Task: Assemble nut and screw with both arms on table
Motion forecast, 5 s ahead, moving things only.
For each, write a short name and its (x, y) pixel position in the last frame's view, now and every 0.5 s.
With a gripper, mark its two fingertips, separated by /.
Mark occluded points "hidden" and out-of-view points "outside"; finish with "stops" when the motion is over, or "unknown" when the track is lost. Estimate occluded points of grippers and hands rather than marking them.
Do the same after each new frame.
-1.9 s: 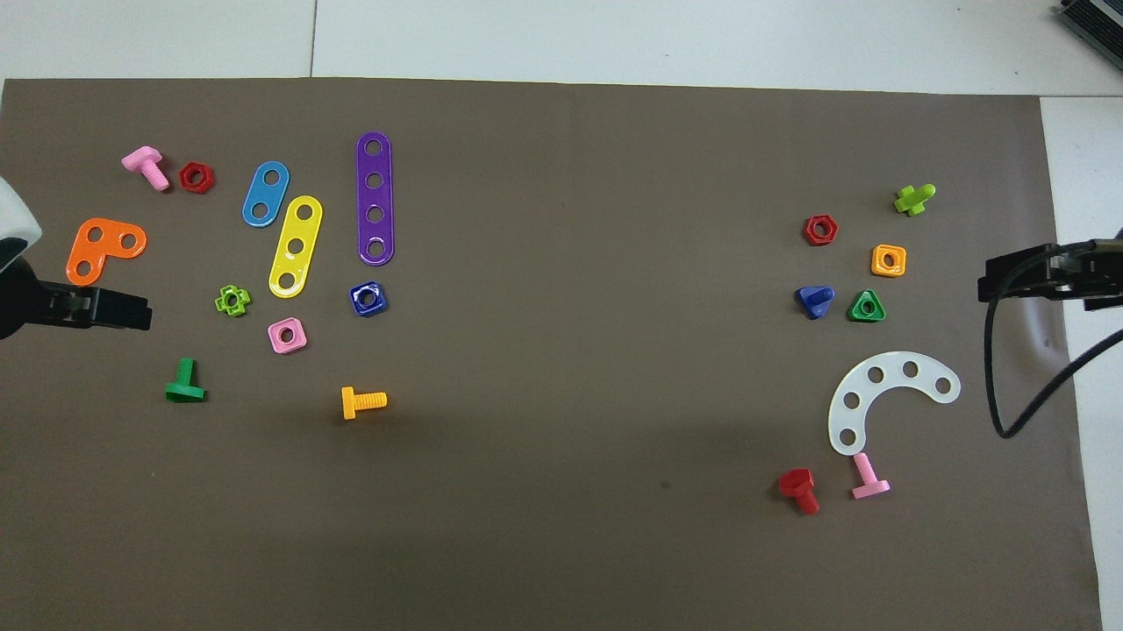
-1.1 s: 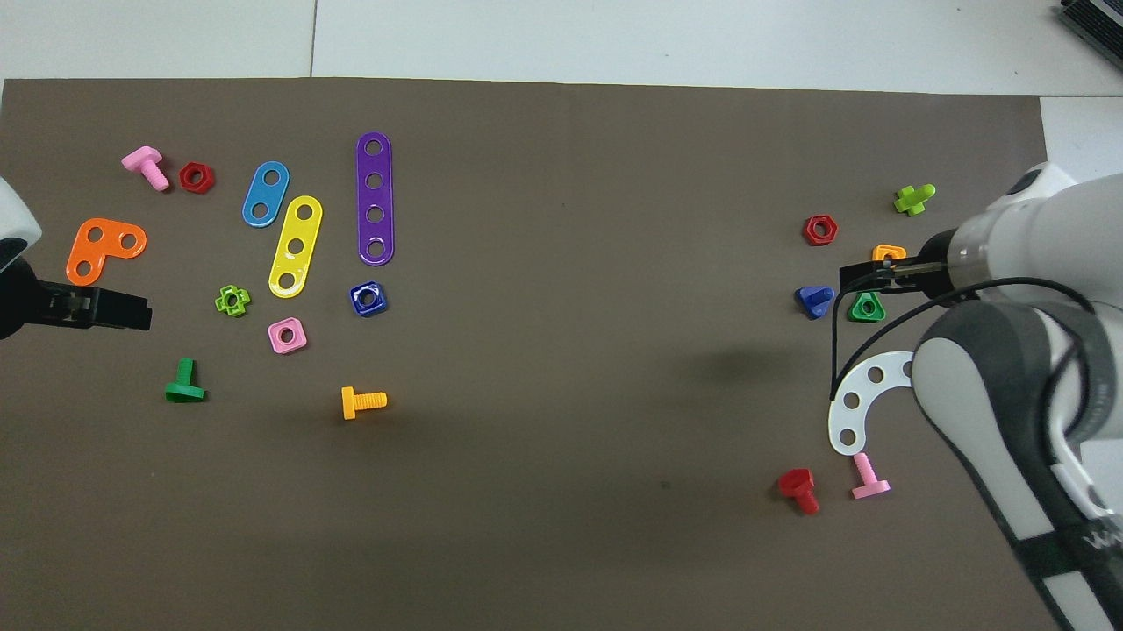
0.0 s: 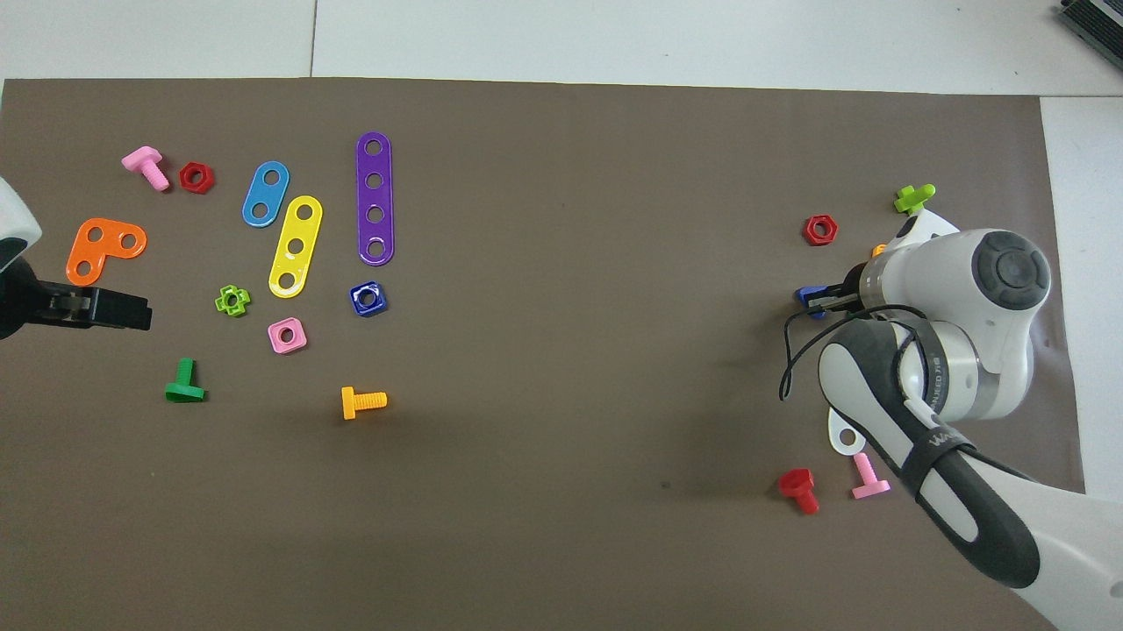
blue triangular-head screw: (814, 300) (814, 299) (805, 284) (729, 246) hidden hidden hidden (539, 293) stops
robot's left gripper: (139, 315)/(46, 310) (139, 315)/(46, 310) (139, 315)/(46, 310) (139, 315)/(46, 310) (139, 315)/(46, 310) (139, 315)/(46, 310) (139, 315)/(46, 310) (139, 315)/(46, 310) (147, 315)/(54, 309) (156, 310)/(63, 307) (241, 290)/(159, 295)
robot's right gripper: (835, 297)/(812, 302) (830, 297)/(814, 301) (829, 284)/(816, 286) (745, 228)/(731, 228) (597, 254)/(583, 252) (554, 286)/(541, 284) (549, 295)/(529, 292) (609, 253)/(544, 231) (802, 222)/(725, 197) (993, 274)/(904, 257) (1087, 300)/(989, 282)

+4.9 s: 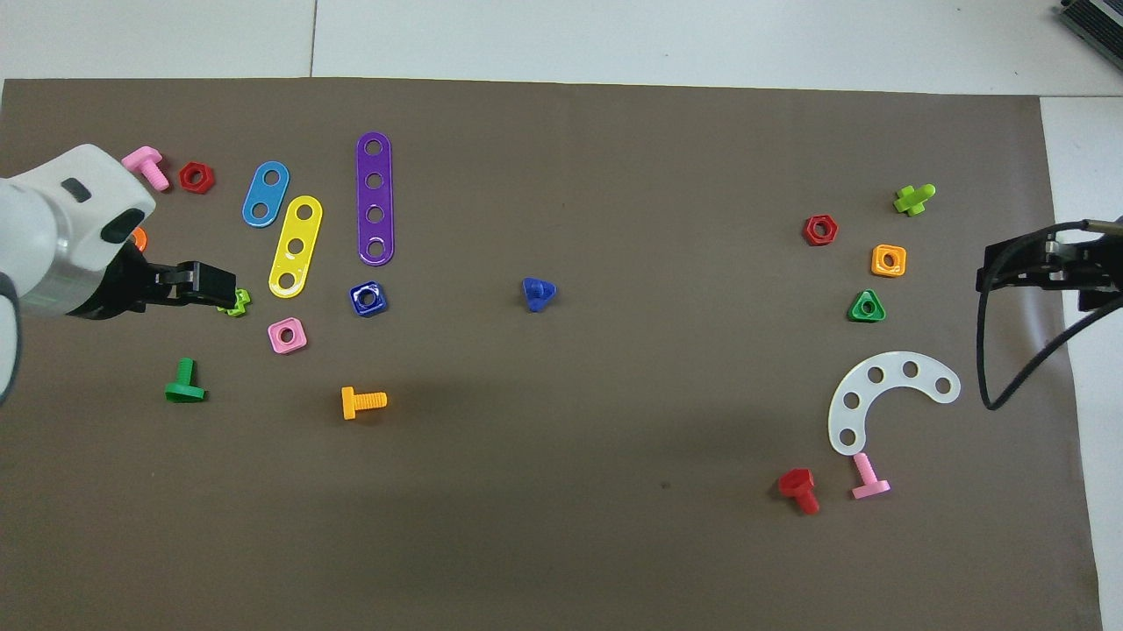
robot's left gripper: (223, 296)/(139, 300) (328, 265)/(263, 271) (375, 279)/(324, 290) (386, 291)/(342, 304) (385, 297)/(349, 308) (385, 299)/(353, 308) (384, 298)/(355, 306) (391, 285)/(362, 293) (473, 265)/(441, 270) (536, 273)/(505, 277) (544, 276)/(512, 279)
robot's right gripper: (1079, 298)/(982, 280) (1097, 301)/(997, 282) stops

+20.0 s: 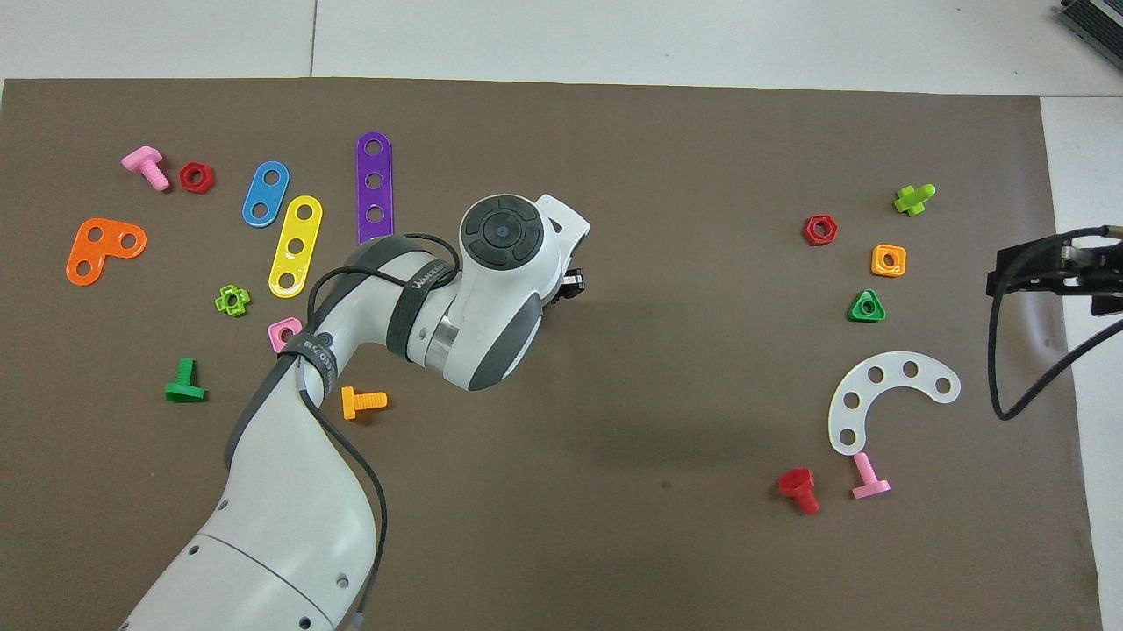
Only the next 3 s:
robot's left gripper: (551, 293)/(521, 297) (565, 278)/(503, 288) (409, 177)/(340, 197) (215, 202)/(137, 210) (163, 252)/(71, 257) (172, 254)/(80, 257) (176, 250)/(86, 254)

